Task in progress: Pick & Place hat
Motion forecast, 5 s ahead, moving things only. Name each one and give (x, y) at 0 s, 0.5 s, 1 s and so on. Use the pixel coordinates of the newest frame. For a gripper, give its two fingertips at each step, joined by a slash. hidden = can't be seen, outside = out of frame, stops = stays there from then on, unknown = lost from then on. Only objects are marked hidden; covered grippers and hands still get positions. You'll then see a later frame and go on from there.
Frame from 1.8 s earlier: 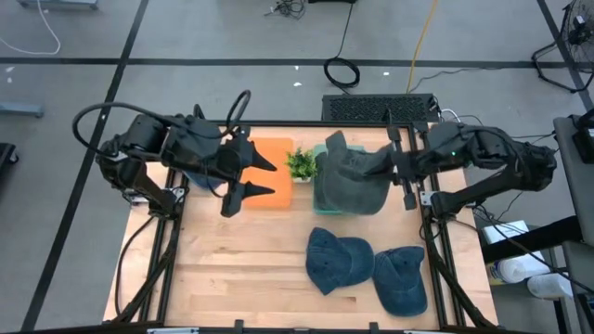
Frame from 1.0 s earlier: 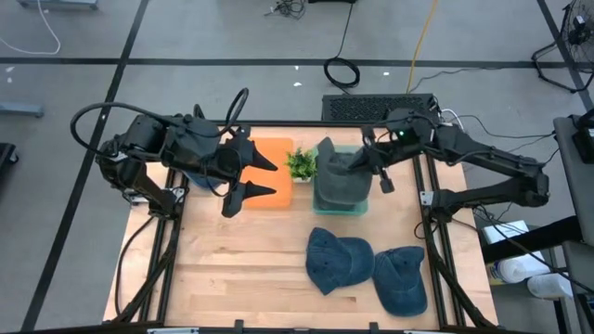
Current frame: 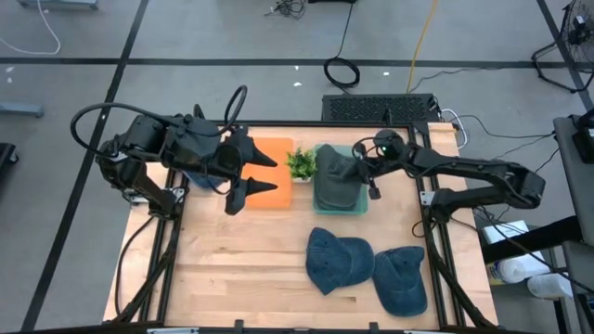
robot's right gripper: (343, 178)/(343, 178) (344, 180)/(343, 179) (347, 181)/(345, 169) (347, 183)/(345, 166) (355, 172)/(355, 155) (362, 164)/(364, 144) (369, 191)/(368, 167) (387, 241)/(378, 217) (410, 285)/(401, 261) (437, 318)/(429, 296) (425, 309)/(417, 286)

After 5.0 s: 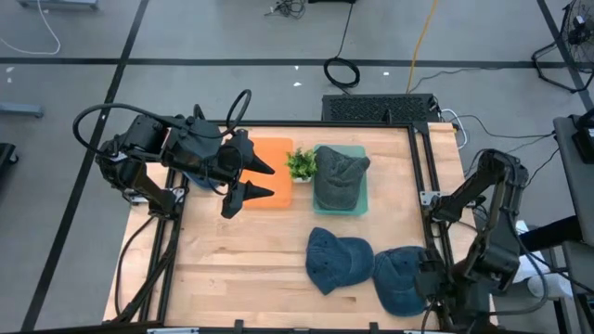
blue baseball cap: (399, 280) (399, 280) (399, 280) (401, 279) (407, 278) (420, 292) (420, 274) (401, 256) (364, 231) (331, 203) (304, 195)
blue baseball cap: (338, 261) (338, 261) (338, 261) (339, 260) (345, 258) (350, 261) stops
robot's right gripper: (425, 309)/(417, 286) (415, 299)/(410, 279) (416, 294)/(411, 276) (415, 284)/(412, 277) (418, 282)/(418, 282) (437, 296)/(437, 296) (438, 273)/(438, 273) (419, 256)/(419, 256) (376, 237)/(376, 237) (348, 204)/(348, 204) (321, 199)/(321, 199)

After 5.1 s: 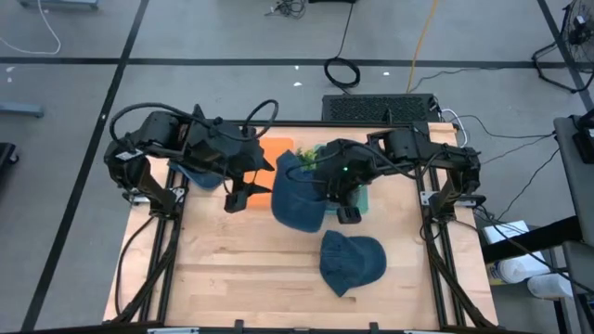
blue baseball cap: (299, 194) (298, 200) (298, 207) (298, 207) (298, 209) (288, 200) (271, 176) (262, 154) (257, 151) (255, 158) (255, 164)
robot's left gripper: (274, 172)/(272, 192) (295, 177)/(292, 198) (301, 186)/(298, 206) (293, 191)/(290, 210) (290, 208)/(289, 209) (280, 201)/(280, 201) (261, 180)/(261, 180) (253, 154)/(253, 154) (250, 147)/(250, 148) (248, 161)/(248, 161) (247, 162)/(247, 162)
robot's right gripper: (318, 199)/(318, 199) (317, 204)/(317, 204) (313, 208)/(313, 208) (313, 205)/(313, 205) (312, 205)/(312, 205) (318, 206)/(315, 198) (342, 200)/(338, 186) (346, 199)/(342, 185) (343, 203)/(340, 190) (341, 204)/(337, 191) (339, 204)/(335, 191)

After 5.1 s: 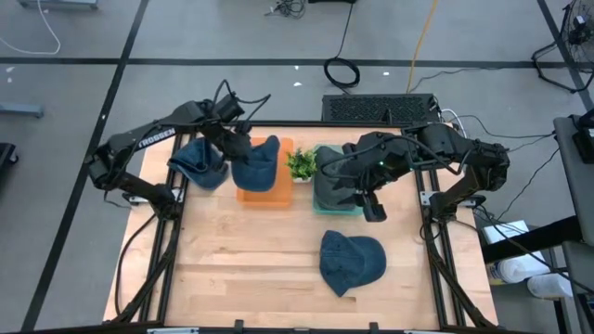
blue baseball cap: (255, 165) (260, 168) (265, 171) (269, 174) stops
robot's left gripper: (248, 164)/(248, 164) (257, 170)/(257, 170) (260, 172)/(260, 172) (262, 169)/(260, 175) (261, 165)/(259, 178) (260, 163)/(259, 180) (258, 174)/(259, 191) (268, 192)/(267, 205) (277, 198)/(270, 210) stops
robot's right gripper: (338, 204)/(334, 191) (333, 199)/(330, 186) (331, 199)/(329, 186) (330, 198)/(328, 186) (330, 198)/(328, 186) (331, 202)/(327, 185) (334, 225)/(321, 207) (335, 229)/(319, 215) (335, 233)/(319, 222) (351, 240)/(335, 232) (338, 246)/(323, 237)

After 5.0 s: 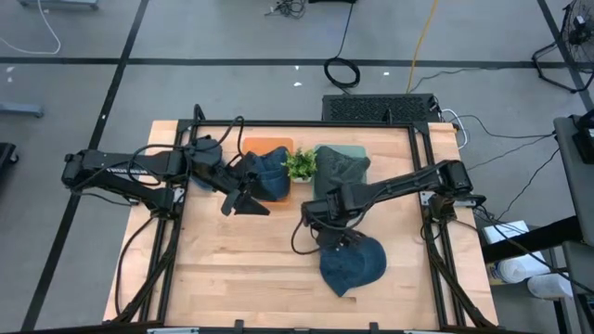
blue baseball cap: (351, 262) (351, 262) (348, 260) (342, 250) (328, 232) (312, 217) (299, 200) (295, 198) (291, 197) (289, 197) (282, 194)
robot's left gripper: (276, 201)/(269, 213) (276, 201)/(269, 213) (276, 202)/(269, 214) (276, 201)/(269, 215) (280, 189)/(274, 207) (281, 176)/(279, 197) (282, 175)/(280, 195) (284, 166)/(282, 187) (284, 169)/(282, 189) (283, 181)/(281, 187) (280, 184)/(280, 184)
robot's right gripper: (338, 245)/(323, 236) (337, 245)/(327, 239) (333, 242)/(333, 242) (334, 237)/(334, 237) (334, 222)/(334, 222) (322, 207)/(322, 207) (315, 187)/(315, 187) (312, 183)/(312, 183) (300, 185)/(300, 185) stops

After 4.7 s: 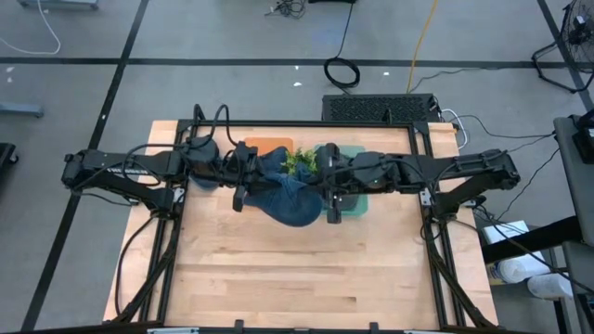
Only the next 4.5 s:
blue baseball cap: (289, 197) (277, 191) (262, 182) (259, 175) (260, 168) (264, 168) stops
robot's left gripper: (282, 183)/(282, 184) (276, 178)/(276, 178) (258, 167)/(258, 167) (255, 170)/(254, 170) (258, 161)/(258, 162) (264, 159)/(264, 159) (268, 169)/(267, 169) (262, 167)/(262, 167) (263, 146)/(263, 146) (257, 155)/(257, 155)
robot's right gripper: (299, 185)/(299, 185) (306, 190)/(305, 183) (323, 191)/(322, 183) (324, 190)/(323, 182) (324, 190)/(323, 182) (324, 190)/(323, 181) (324, 184)/(324, 175) (322, 179)/(323, 170) stops

